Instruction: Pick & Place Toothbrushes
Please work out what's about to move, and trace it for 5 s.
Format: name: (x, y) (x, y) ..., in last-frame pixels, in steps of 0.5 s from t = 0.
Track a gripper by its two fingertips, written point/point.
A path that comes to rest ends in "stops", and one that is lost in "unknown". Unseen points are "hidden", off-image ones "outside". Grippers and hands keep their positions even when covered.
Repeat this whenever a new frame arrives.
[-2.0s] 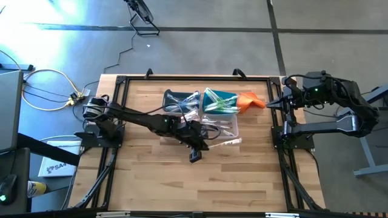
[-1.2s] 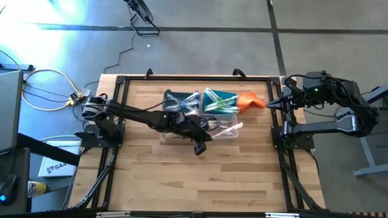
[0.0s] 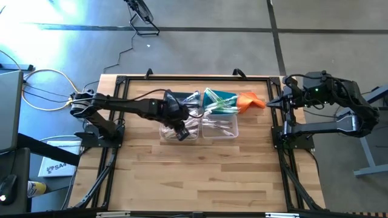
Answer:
wrapped white and orange toothbrush: (196, 120) (185, 122) (181, 124) stops
robot's left gripper: (184, 126)/(184, 126) (173, 128)/(174, 129) (174, 132)/(174, 132) (173, 130)/(175, 133) (176, 129)/(180, 134) (184, 123)/(187, 128) (192, 121)/(192, 122) (192, 122)/(192, 122) (188, 123)/(189, 123) (189, 123)/(189, 124) (176, 120)/(176, 120)
robot's right gripper: (265, 105)/(265, 105) (265, 104)/(265, 104) (266, 102)/(266, 102) (266, 102)/(266, 102) (265, 102)/(265, 102) (263, 100)/(263, 100) (262, 99)/(262, 99) (263, 100)/(263, 99) (262, 99)/(262, 99) (272, 104)/(272, 104) (292, 102)/(292, 102)

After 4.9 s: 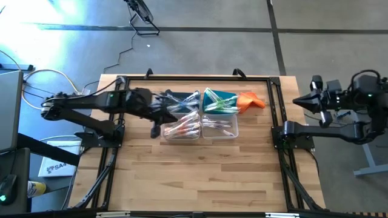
robot's left gripper: (179, 121)/(179, 121) (159, 118)/(158, 119) (137, 112)/(137, 113) (131, 112)/(131, 112) (144, 117)/(143, 118) (153, 124)/(153, 124) stops
robot's right gripper: (289, 101)/(289, 101) (302, 103)/(302, 102) (303, 103)/(303, 103) (302, 101)/(302, 101) (302, 101)/(302, 101) (302, 101)/(302, 101) (302, 100)/(302, 100) (311, 97)/(311, 97) (305, 94)/(305, 94) (277, 96)/(277, 96) (252, 105)/(252, 105)

